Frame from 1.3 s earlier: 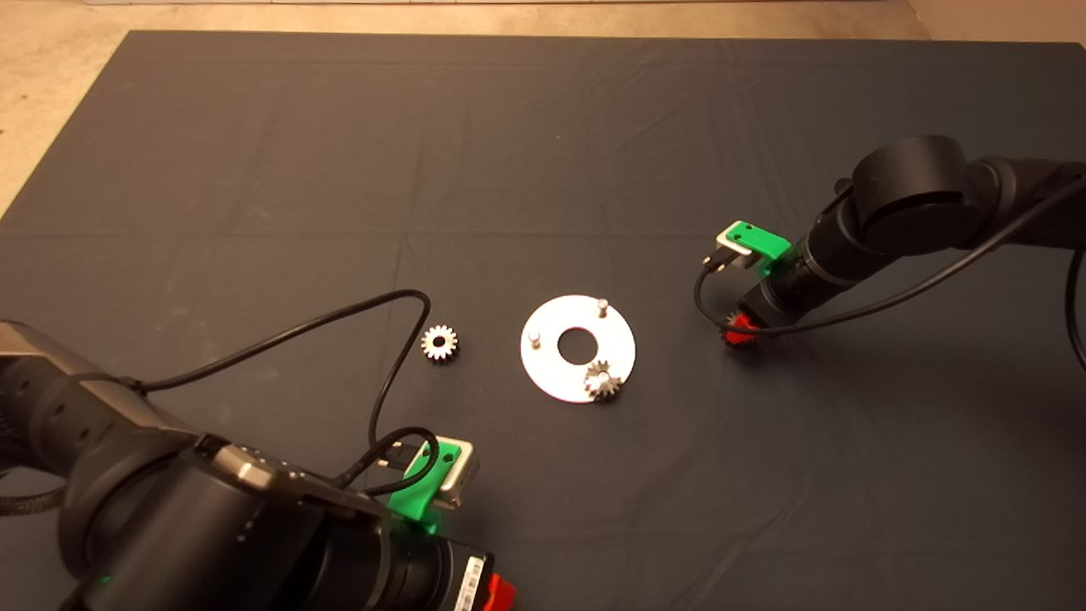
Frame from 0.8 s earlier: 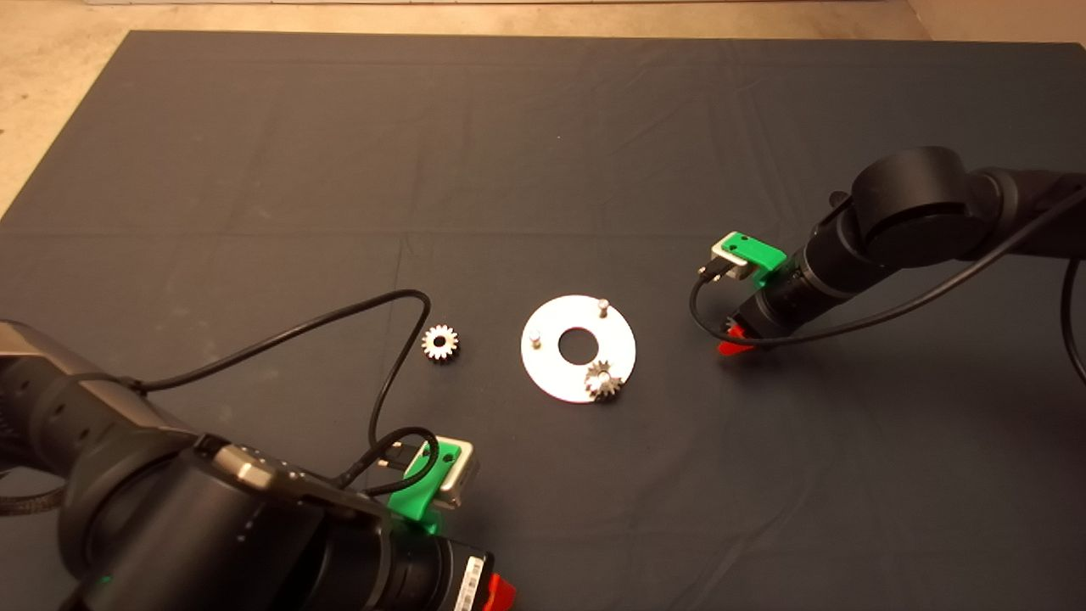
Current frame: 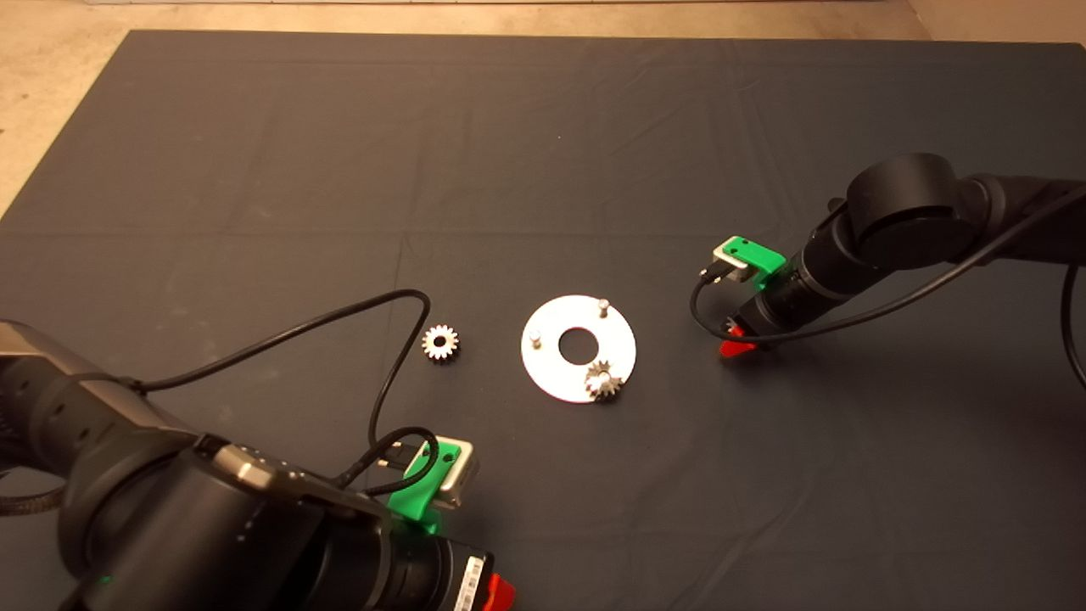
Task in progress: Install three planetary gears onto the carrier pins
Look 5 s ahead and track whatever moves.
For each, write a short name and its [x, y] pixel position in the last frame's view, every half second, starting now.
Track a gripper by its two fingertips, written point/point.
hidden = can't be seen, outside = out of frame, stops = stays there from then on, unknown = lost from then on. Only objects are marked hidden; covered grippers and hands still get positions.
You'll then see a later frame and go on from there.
small silver gear: [738, 329] [738, 329] [738, 329] [738, 329] [738, 329] [737, 332] [730, 325] [680, 317] [646, 317] [624, 303] [610, 308]
robot's right gripper: [729, 351]/[764, 323] [731, 345]/[766, 319] [734, 342]/[762, 322] [736, 339]/[757, 324] [737, 339]/[756, 325] [737, 343]/[754, 330] [729, 349]/[744, 334] [698, 311]/[714, 295] [646, 335]/[661, 316] [630, 317]/[646, 300] [602, 324]/[618, 308]

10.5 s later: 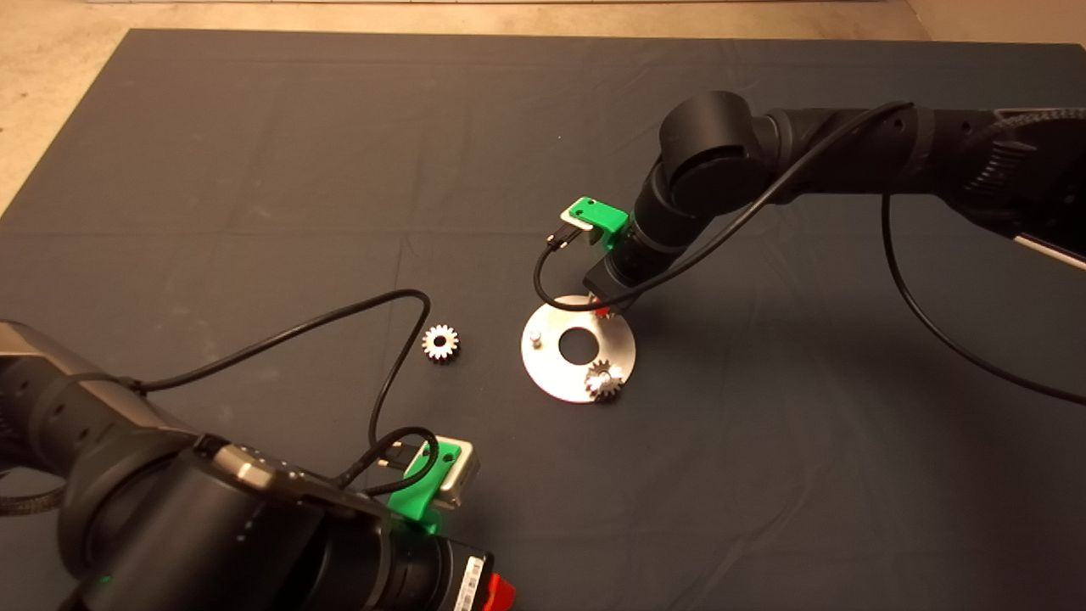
robot's left gripper: [426, 571]/[500, 594] [426, 571]/[500, 594] [426, 571]/[500, 594] [426, 571]/[500, 594] [426, 571]/[500, 594] [426, 571]/[500, 594] [419, 568]/[493, 591] [422, 565]/[494, 591] [428, 555]/[499, 584] [390, 469]/[449, 516] [360, 396]/[414, 442]
robot's right gripper: [602, 305]/[618, 291] [602, 306]/[617, 292] [602, 308]/[617, 294] [600, 310]/[619, 292] [599, 312]/[622, 290] [595, 317]/[625, 288] [699, 353]/[731, 314] [862, 440]/[908, 413] [840, 472]/[882, 441] [840, 478]/[882, 446] [841, 488]/[882, 456]

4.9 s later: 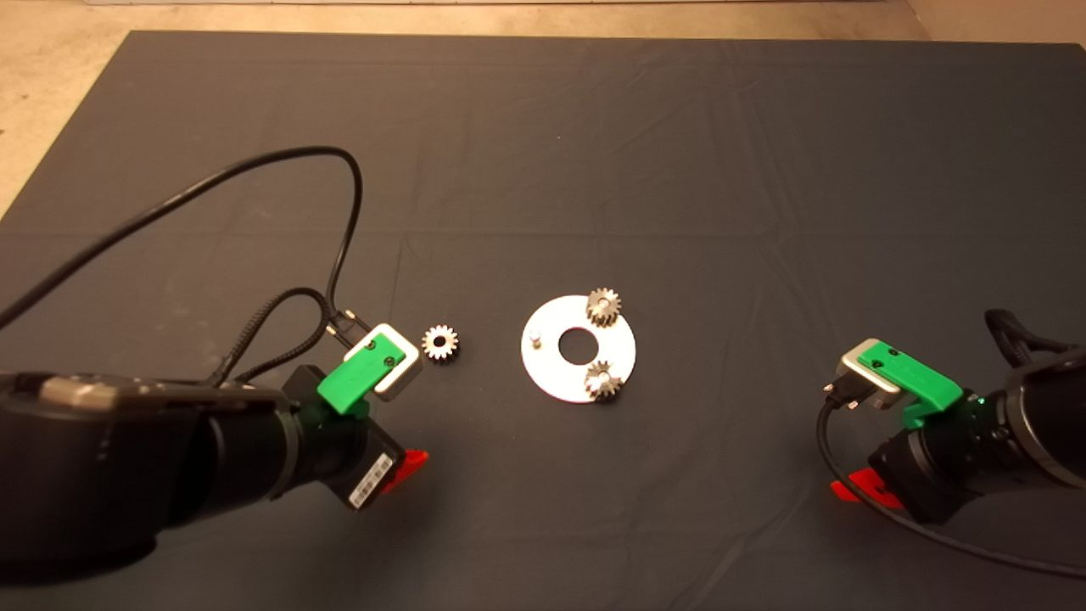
robot's left gripper: [363, 404]/[417, 452] [353, 357]/[403, 395] [378, 353]/[427, 390] [399, 338]/[446, 373] [414, 332]/[461, 365] [414, 328]/[459, 360] [421, 326]/[462, 356] [423, 333]/[464, 362] [429, 337]/[462, 361] [430, 340]/[455, 357] [430, 341]/[451, 356]
robot's right gripper: [841, 485]/[882, 453] [855, 499]/[897, 469] [861, 510]/[903, 479] [867, 510]/[909, 480] [874, 511]/[917, 482] [875, 511]/[918, 482] [883, 511]/[927, 483] stops

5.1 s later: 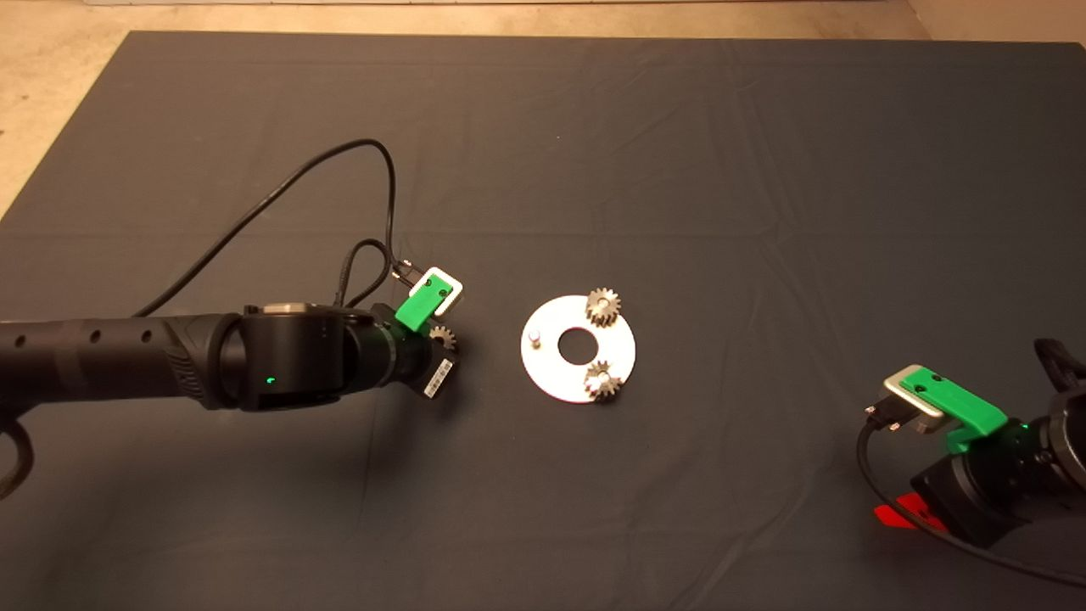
small silver gear: [438, 343] [438, 356] [477, 366] [495, 354] [505, 334] [514, 331] [526, 328] [535, 325] stops
robot's left gripper: [428, 341]/[450, 355] [428, 354]/[447, 368] [460, 361]/[477, 377] [487, 353]/[503, 368] [495, 340]/[511, 354] [503, 331]/[518, 346] [513, 327]/[528, 341] [527, 324]/[542, 338] stops

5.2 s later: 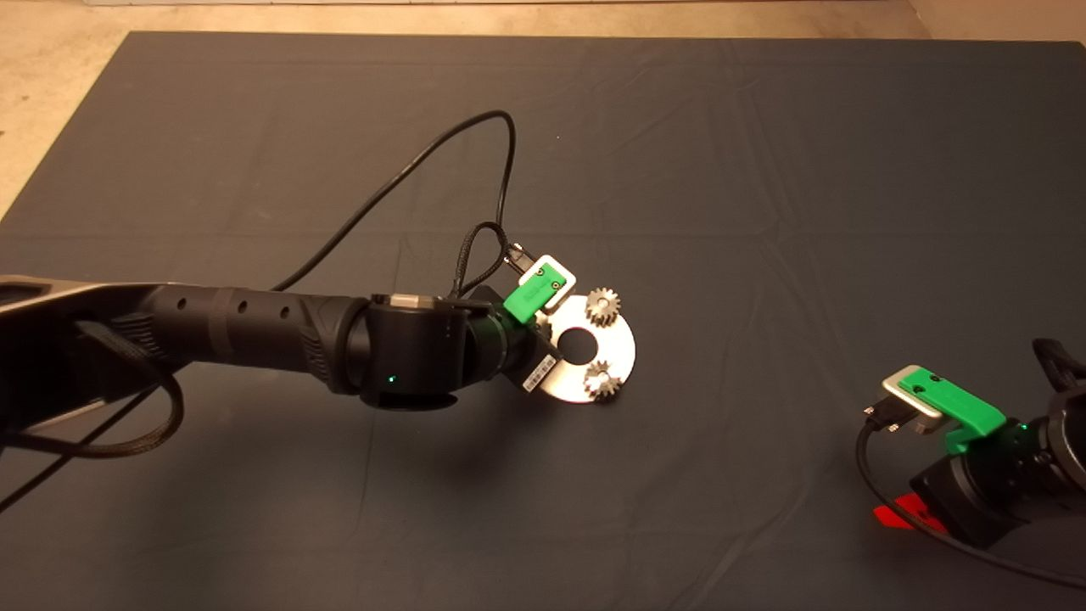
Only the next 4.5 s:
robot's left gripper: [528, 327]/[543, 340] [528, 330]/[542, 342] [529, 330]/[543, 343] [529, 330]/[543, 343] [529, 330]/[543, 344] [527, 328]/[545, 345] [526, 326]/[546, 345] [522, 325]/[548, 349] [512, 328]/[545, 360] [507, 367]/[544, 410]

